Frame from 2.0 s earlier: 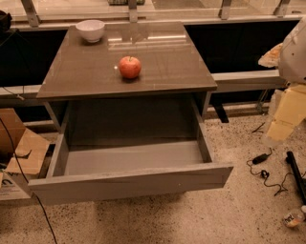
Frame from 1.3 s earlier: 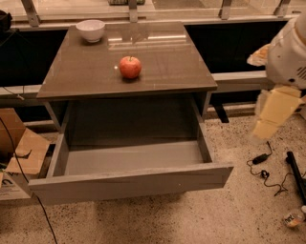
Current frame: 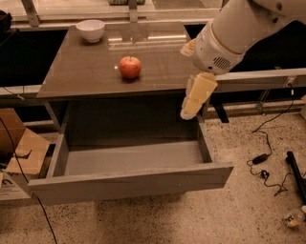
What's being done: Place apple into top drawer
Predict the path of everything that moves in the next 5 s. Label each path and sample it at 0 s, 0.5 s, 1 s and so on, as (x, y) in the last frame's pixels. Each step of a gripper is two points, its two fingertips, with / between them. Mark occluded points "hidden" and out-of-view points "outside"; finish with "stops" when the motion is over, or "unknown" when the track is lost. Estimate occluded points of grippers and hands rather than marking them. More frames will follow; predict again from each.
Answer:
robot gripper with yellow fingers: (185, 117)/(181, 51) (182, 114)/(181, 50) (170, 103)/(171, 44) (157, 92)/(157, 38) (147, 89)/(144, 39) (140, 87)/(135, 42) (132, 85)/(130, 41) (126, 83)/(128, 43) (126, 83)/(131, 47) (127, 84)/(132, 50) (126, 82)/(130, 55)

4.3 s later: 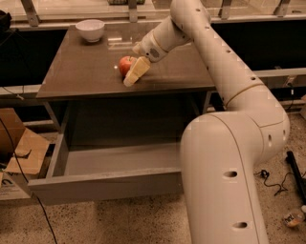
red apple: (130, 67) (129, 69) (128, 70) (131, 68) (142, 60) (149, 79) (150, 85) (149, 103) (154, 120) (162, 137) (167, 147)
robot gripper with yellow fingers: (127, 84)/(133, 49) (126, 83)/(130, 53) (126, 82)/(128, 57) (129, 79)/(129, 56) (139, 74)/(139, 45) (146, 94)/(145, 64) (148, 101)/(146, 70) (146, 117)/(146, 89) (150, 133)/(152, 107) (157, 148)/(161, 125) (161, 157)/(168, 136)

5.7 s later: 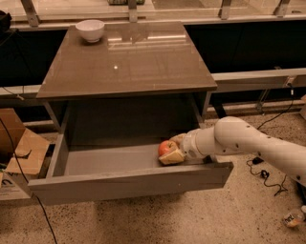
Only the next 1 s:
robot gripper with yellow fingers: (162, 161)/(169, 140) (161, 162)/(174, 136) (160, 164)/(178, 132)

